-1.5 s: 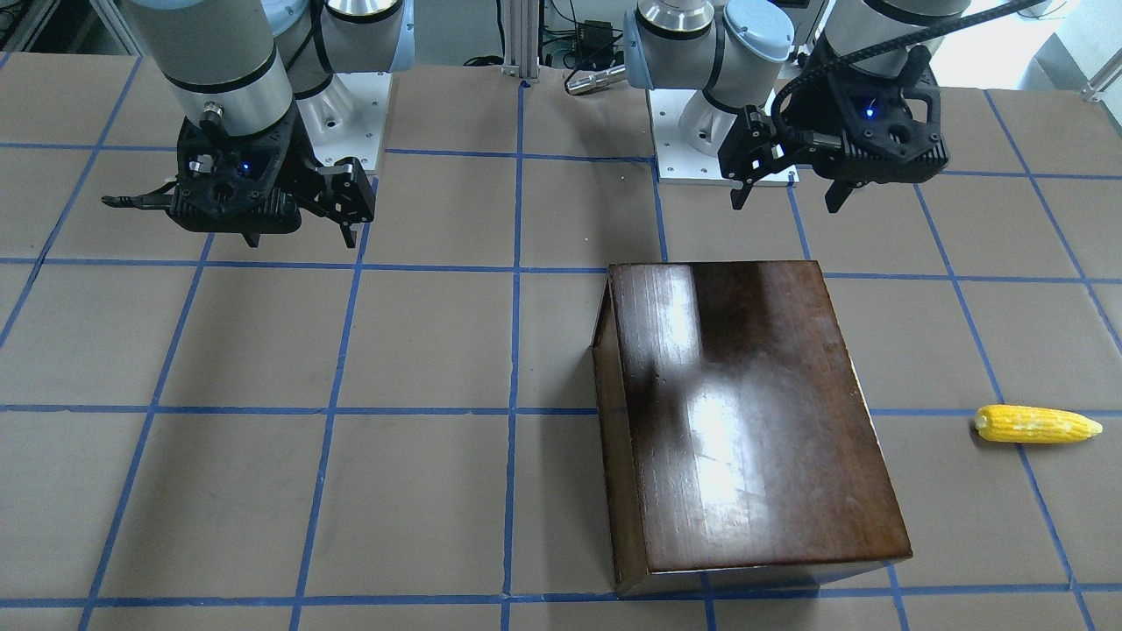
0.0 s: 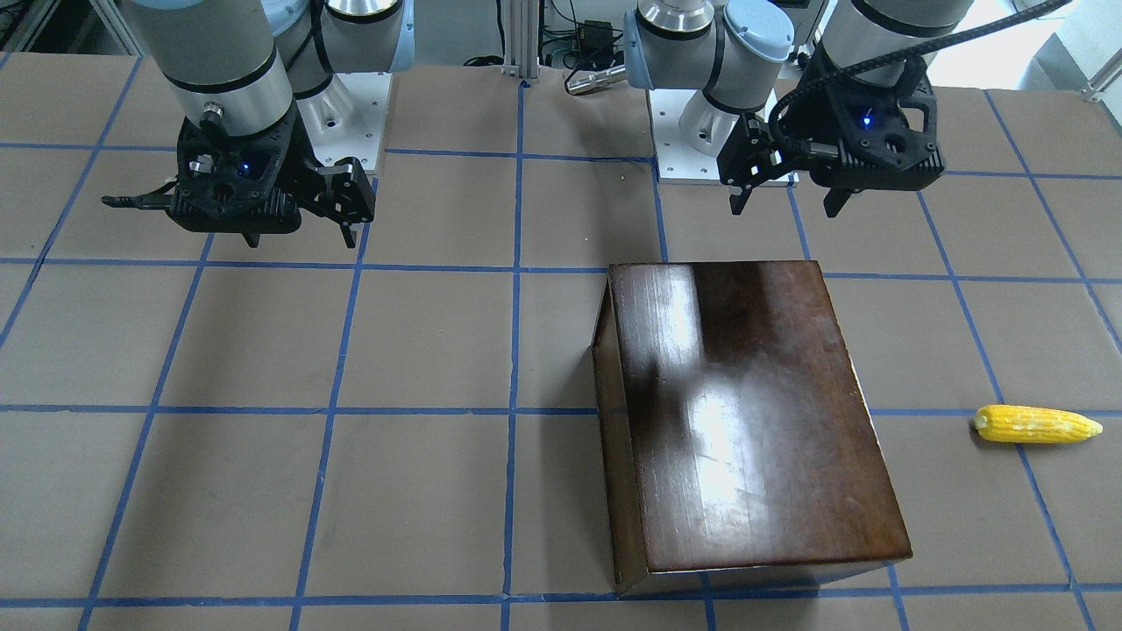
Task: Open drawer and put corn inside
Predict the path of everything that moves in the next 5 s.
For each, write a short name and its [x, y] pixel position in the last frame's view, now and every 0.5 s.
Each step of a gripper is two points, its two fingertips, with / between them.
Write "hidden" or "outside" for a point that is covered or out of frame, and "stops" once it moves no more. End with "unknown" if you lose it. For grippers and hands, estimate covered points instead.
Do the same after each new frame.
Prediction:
robot's left gripper: [822, 213]/[736, 210] [822, 216]/[737, 213] [838, 238]/[749, 236] [891, 279]/[808, 282] [973, 336]/[897, 335] [977, 388]/[907, 380] [955, 414]/[890, 401] [939, 422]/[877, 408] [924, 428]/[865, 414] [912, 431]/[855, 417] [910, 435]/[854, 424]

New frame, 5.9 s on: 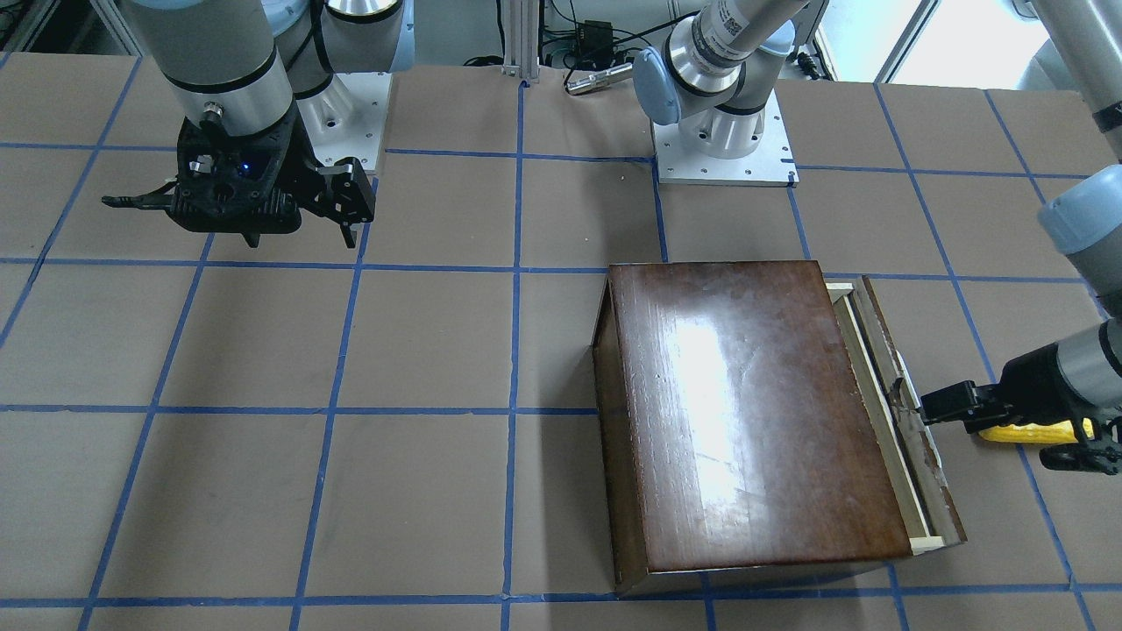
wooden drawer: [882, 414] [890, 414] [897, 414] [903, 414] stops
robot's left gripper: [960, 427]/[907, 423] [982, 423]/[931, 421] [990, 423]/[938, 421] [997, 421]/[945, 420] [1025, 413]/[971, 413] [1071, 406]/[1015, 408] [1085, 399]/[1033, 406] [1080, 396]/[1043, 424] [1057, 403]/[1031, 441] [1039, 401]/[1013, 438] [1034, 405]/[1010, 440]

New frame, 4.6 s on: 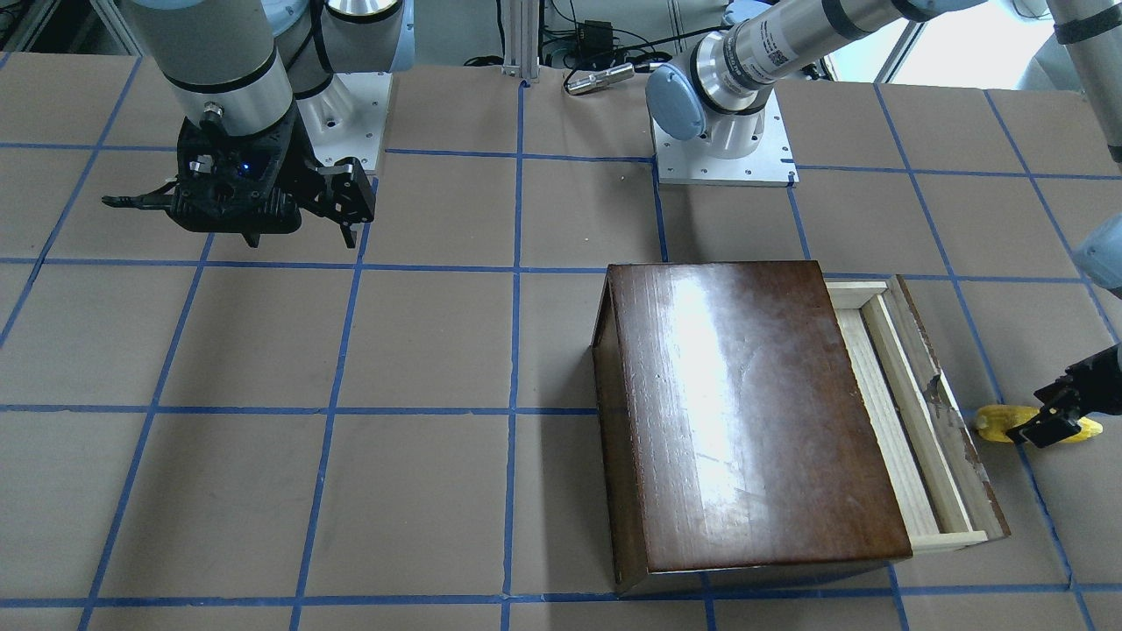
yellow corn cob: [1036, 424] [1042, 428] [1047, 432] [1054, 427] [1062, 418] [1069, 410] [1046, 394] [1013, 375] [978, 364] [941, 374] [917, 380]
robot's left gripper: [1038, 401]/[1012, 438] [1033, 406]/[1010, 440] [1024, 419]/[1013, 436] [1023, 423]/[1017, 433] [1042, 417]/[1036, 426] [1050, 391]/[1041, 398] [1015, 349]/[1003, 352] [989, 336]/[973, 337] [954, 324]/[937, 321] [915, 337]/[899, 331] [916, 350]/[890, 340]

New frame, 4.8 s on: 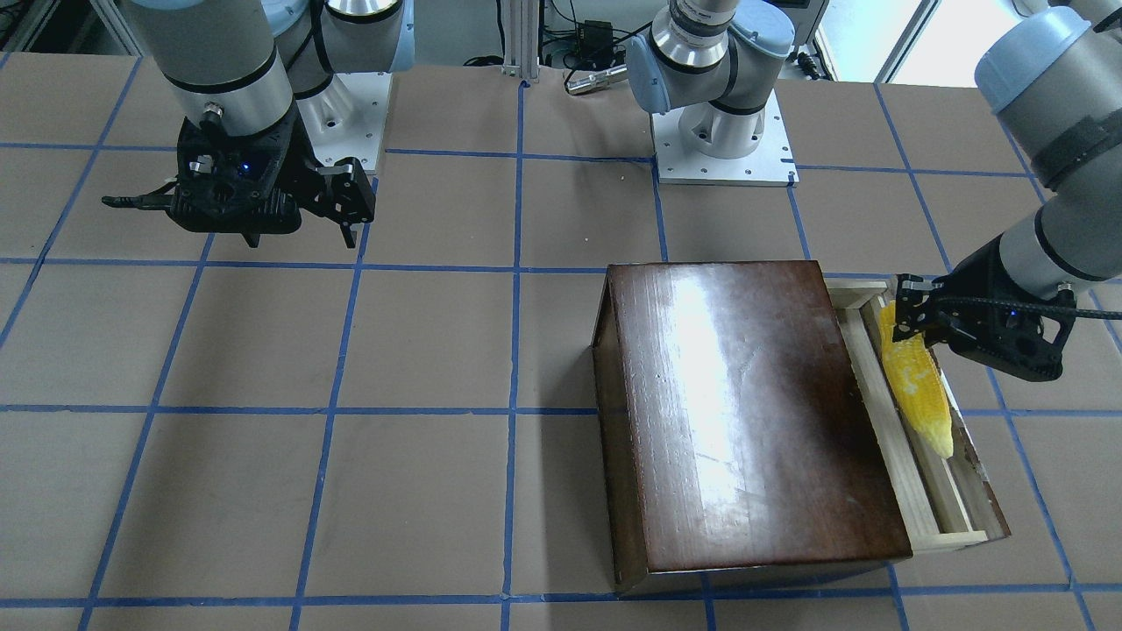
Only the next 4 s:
robot's left gripper: [911, 345]/[894, 338] [935, 356]/[877, 335] [950, 356]/[876, 331] [970, 334]/[890, 320] [924, 305]/[840, 306] [820, 276]/[733, 271] [779, 250]/[694, 244] [786, 240]/[697, 233] [785, 234]/[697, 228]

